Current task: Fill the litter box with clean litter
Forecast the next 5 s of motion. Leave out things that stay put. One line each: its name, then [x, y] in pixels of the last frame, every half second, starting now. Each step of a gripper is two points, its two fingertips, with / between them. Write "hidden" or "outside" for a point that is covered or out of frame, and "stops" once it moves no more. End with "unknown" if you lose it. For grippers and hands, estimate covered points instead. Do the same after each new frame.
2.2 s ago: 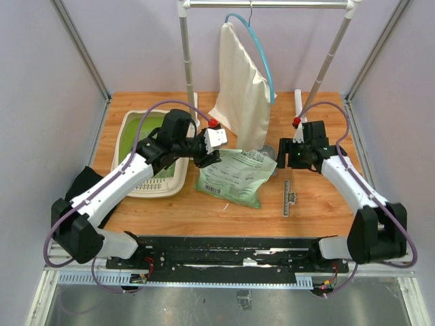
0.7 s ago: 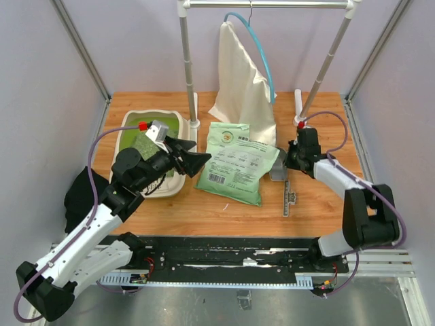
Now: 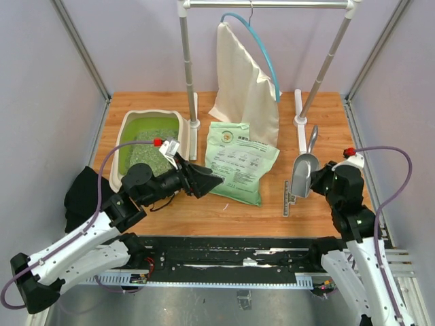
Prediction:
metal scoop: [304, 168] [295, 176] [285, 181] [271, 182] [265, 179] [261, 181] [246, 191] [230, 207] [228, 213] stops
robot's left gripper: [212, 171]/[222, 178] [234, 185]/[247, 189] [257, 184]/[272, 190] [254, 189]/[265, 192] [252, 189]/[261, 191] [254, 187]/[254, 187] [239, 192]/[239, 192] [214, 207]/[215, 207] [214, 212]/[214, 213] [216, 211]/[216, 212] [216, 210]/[216, 210]
robot's right gripper: [313, 173]/[314, 173] [303, 182]/[303, 182] [291, 186]/[291, 186] [277, 183]/[277, 183] [275, 180]/[275, 180] [271, 181]/[272, 181] [266, 187]/[283, 182] [265, 186]/[285, 173] [251, 201]/[261, 193] [249, 211]/[253, 207] [249, 212]/[251, 210]

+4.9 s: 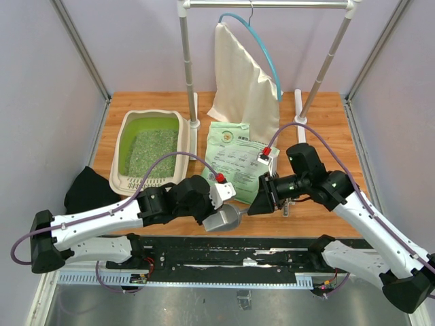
metal scoop: [230, 215] [234, 206] [240, 191] [227, 190] [225, 190] [227, 191] [224, 187] stops
robot's left gripper: [217, 210]/[217, 210] [207, 190]/[222, 209] [195, 182]/[209, 186] [202, 185]/[208, 186] [205, 183]/[206, 183] [206, 183]/[206, 183] [202, 179]/[202, 179] stops
robot's right gripper: [248, 213]/[251, 210] [250, 205]/[253, 203] [259, 193]/[261, 192] [250, 193]/[251, 192] [250, 192]/[251, 191] [249, 193]/[254, 189] [247, 194]/[253, 190] [246, 191]/[249, 190] [245, 192]/[247, 191] [244, 192]/[246, 191] [244, 189]/[246, 187]

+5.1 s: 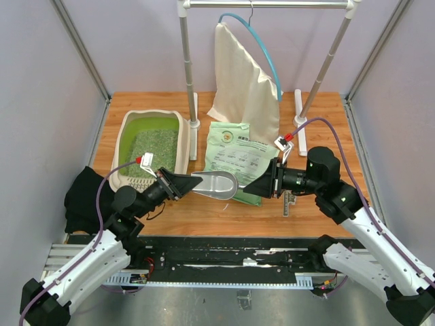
metal scoop: [222, 185] [222, 185] [222, 184] [223, 184] [224, 183] [225, 182] [238, 179] [267, 174] [287, 176] [291, 174] [291, 173]
robot's left gripper: [202, 177]/[202, 177] [201, 176]/[201, 176] [201, 176]/[201, 176] [202, 175]/[202, 175] [204, 175]/[204, 175] [204, 173]/[204, 173] [201, 175]/[206, 176] [191, 163]/[208, 166] [210, 121]/[230, 129] [221, 115]/[234, 127] [229, 126]/[236, 137]
robot's right gripper: [244, 189]/[246, 188] [243, 189]/[246, 188] [243, 189]/[245, 188] [244, 188]/[246, 187] [244, 188]/[246, 186] [244, 187]/[246, 186] [251, 184]/[254, 184] [281, 179]/[285, 178] [295, 181]/[300, 180] [299, 179]/[304, 178] [299, 178]/[304, 177]

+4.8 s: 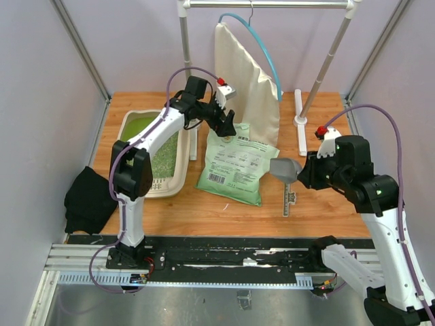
green litter bag: [236, 164] [235, 167] [231, 169] [220, 176] [221, 185] [224, 186] [224, 185] [225, 188] [233, 188] [237, 188] [238, 189]
metal scoop: [292, 172] [291, 175] [291, 173] [283, 171] [278, 176] [272, 179] [270, 176] [260, 176] [264, 177] [262, 180] [259, 181]
robot's left gripper: [227, 121]/[236, 133] [231, 136]/[232, 139] [221, 143]/[221, 143] [206, 172]/[206, 172] [212, 184]/[212, 184] [213, 179]/[213, 179] [215, 178]/[215, 178] [217, 182]/[217, 182] [218, 175]/[218, 175] [224, 173]/[224, 176] [213, 168]/[219, 184]
robot's right gripper: [299, 176]/[304, 176] [299, 180]/[304, 180] [304, 177]/[309, 176] [297, 177]/[302, 176] [295, 179]/[299, 178] [291, 183]/[295, 182] [288, 178]/[292, 177] [266, 177]/[271, 175] [274, 179]/[279, 177] [274, 185]/[279, 183] [265, 188]/[270, 187]

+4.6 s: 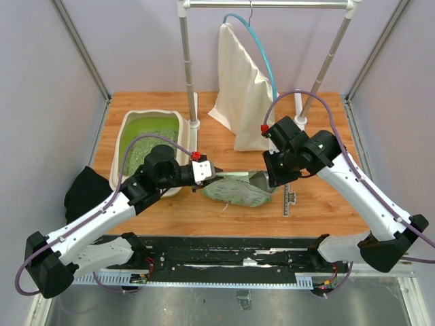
green litter bag: [237, 188] [238, 189] [238, 190] [235, 187] [235, 187] [235, 186] [234, 186] [231, 185] [227, 183] [227, 185] [227, 188]
metal scoop: [261, 180] [258, 181] [256, 182] hidden hidden hidden hidden hidden [245, 180] [252, 177] [259, 179]
cream cloth: [243, 95] [243, 95] [242, 93] [237, 85] [247, 99] [243, 92] stops
robot's left gripper: [223, 172]/[224, 178] [212, 170]/[218, 186] [213, 180]/[215, 184] [215, 178]/[215, 178] [217, 179]/[217, 179] [213, 173]/[217, 180] [221, 178]/[221, 178] [216, 176]/[216, 176] [208, 172]/[208, 172] [206, 176]/[206, 176] [206, 179]/[206, 179]
robot's right gripper: [272, 185]/[277, 183] [264, 189]/[269, 187] [264, 188]/[269, 186] [255, 191]/[259, 190] [252, 191]/[257, 190] [250, 191]/[254, 191] [244, 190]/[248, 191] [243, 186]/[246, 188] [255, 182]/[257, 184] [270, 180]/[272, 182] [276, 183]/[279, 185]

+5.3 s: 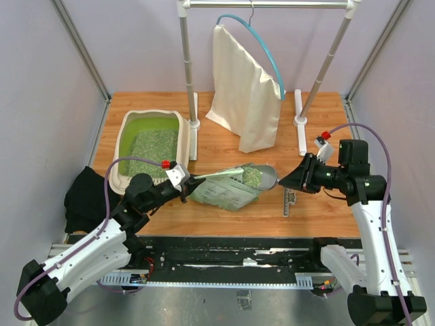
green litter bag: [226, 187] [226, 187] [224, 188] [221, 188] [219, 189] [217, 189] [215, 190] [217, 190] [216, 187] [210, 177] [209, 177]
metal scoop: [262, 178] [259, 182] [258, 181] [258, 181] [257, 180] [258, 176] [259, 172] [258, 165] [250, 159] [229, 155] [215, 155]
robot's left gripper: [206, 178]/[206, 178] [204, 179]/[204, 179] [202, 179]/[202, 179] [199, 177]/[199, 177] [197, 176]/[197, 176] [195, 174]/[195, 174] [192, 178]/[192, 178] [192, 183]/[193, 183] [187, 184]/[199, 190] [168, 185]/[186, 185] [144, 184]/[160, 176]
robot's right gripper: [280, 182]/[283, 184] [278, 186]/[280, 188] [275, 187]/[276, 189] [274, 186]/[275, 189] [275, 187]/[276, 189] [274, 184]/[274, 187] [278, 181]/[279, 183] [281, 172]/[282, 174] [272, 167]/[273, 169] [247, 161]/[249, 163] [224, 162]/[227, 164]

